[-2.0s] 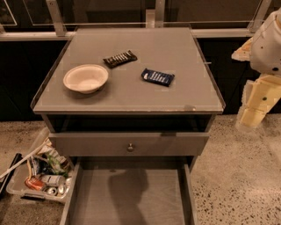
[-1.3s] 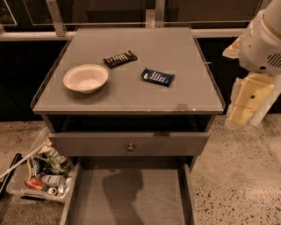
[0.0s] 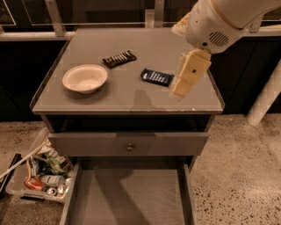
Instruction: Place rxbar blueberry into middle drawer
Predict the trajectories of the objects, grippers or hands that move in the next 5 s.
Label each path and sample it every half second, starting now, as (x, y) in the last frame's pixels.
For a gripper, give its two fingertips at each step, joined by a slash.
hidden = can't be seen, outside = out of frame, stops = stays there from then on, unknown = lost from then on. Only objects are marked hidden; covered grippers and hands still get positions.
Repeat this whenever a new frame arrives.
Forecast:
robot gripper: (175, 98)/(173, 30) (168, 95)/(171, 37) (173, 96)/(180, 49) (179, 97)/(186, 55) (178, 98)/(183, 54) (176, 98)/(174, 54) (172, 96)/(169, 53) (169, 94)/(167, 53) (168, 94)/(169, 56) (167, 94)/(171, 60) (165, 94)/(171, 61)

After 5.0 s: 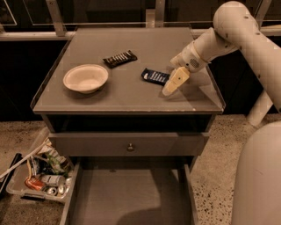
blue rxbar blueberry bar: (158, 77) (158, 77) (157, 78) (157, 79) (157, 79) (162, 78) (176, 77) (191, 79) (199, 88) (205, 100) (210, 112)
robot gripper: (165, 94)/(171, 61) (163, 91)/(167, 68) (163, 87)/(165, 71) (163, 85)/(164, 73) (163, 85)/(164, 73) (168, 85)/(169, 73) (183, 85)/(184, 72) (197, 87)/(199, 73) (206, 97)/(208, 81) (212, 111)/(213, 93) (217, 125)/(219, 105)

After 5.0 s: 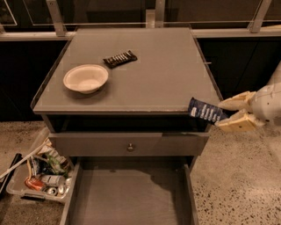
blue rxbar blueberry bar: (210, 112) (194, 132) (186, 147) (182, 149) (169, 160) (159, 171) (156, 175) (150, 181) (146, 185) (143, 189) (143, 191)
robot gripper: (217, 125)/(219, 105) (202, 143)/(202, 123) (194, 158)/(192, 138) (190, 160)/(188, 140) (175, 171)/(176, 152) (164, 182)/(166, 163) (160, 186)/(162, 167) (154, 193)/(157, 175) (149, 196)/(152, 179) (146, 199)/(149, 183) (146, 201)/(149, 185)

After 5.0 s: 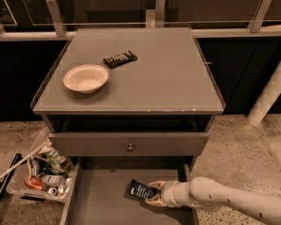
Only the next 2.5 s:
blue rxbar blueberry bar: (143, 191) (142, 193) (142, 194) (141, 195) stops
robot gripper: (146, 201)/(149, 185) (145, 202)/(148, 186) (144, 203)/(147, 188) (144, 204)/(147, 189) stops

